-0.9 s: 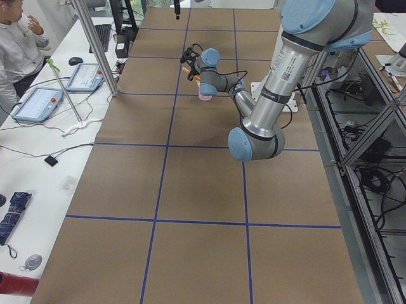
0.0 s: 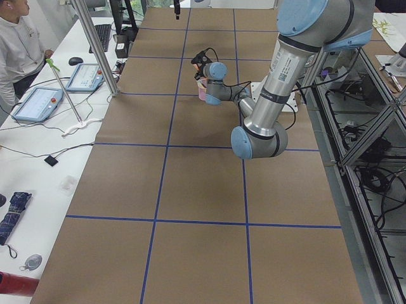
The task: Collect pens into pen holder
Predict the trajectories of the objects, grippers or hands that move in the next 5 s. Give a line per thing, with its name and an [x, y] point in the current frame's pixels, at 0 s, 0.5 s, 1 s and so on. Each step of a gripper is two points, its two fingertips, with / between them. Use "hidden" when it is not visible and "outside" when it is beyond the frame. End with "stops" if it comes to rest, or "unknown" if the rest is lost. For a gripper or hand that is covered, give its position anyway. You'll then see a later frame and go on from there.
orange pen: [199, 73] [201, 75] hidden hidden hidden hidden [207, 86] stops
robot's left gripper: [199, 72]/[201, 70] [199, 74]/[201, 72] [197, 76]/[203, 71] [194, 79]/[204, 69] [175, 91]/[185, 80] [152, 117]/[165, 106] [137, 151]/[151, 136] [143, 191]/[155, 172] [170, 225]/[179, 204] [173, 229]/[183, 207] [177, 231]/[187, 209]
robot's right gripper: [177, 21]/[176, 15] [177, 21]/[176, 15] [177, 21]/[176, 15] [177, 20]/[176, 15] [177, 15]/[176, 9] [185, 8]/[184, 3] [189, 3]/outside [192, 4]/outside stops

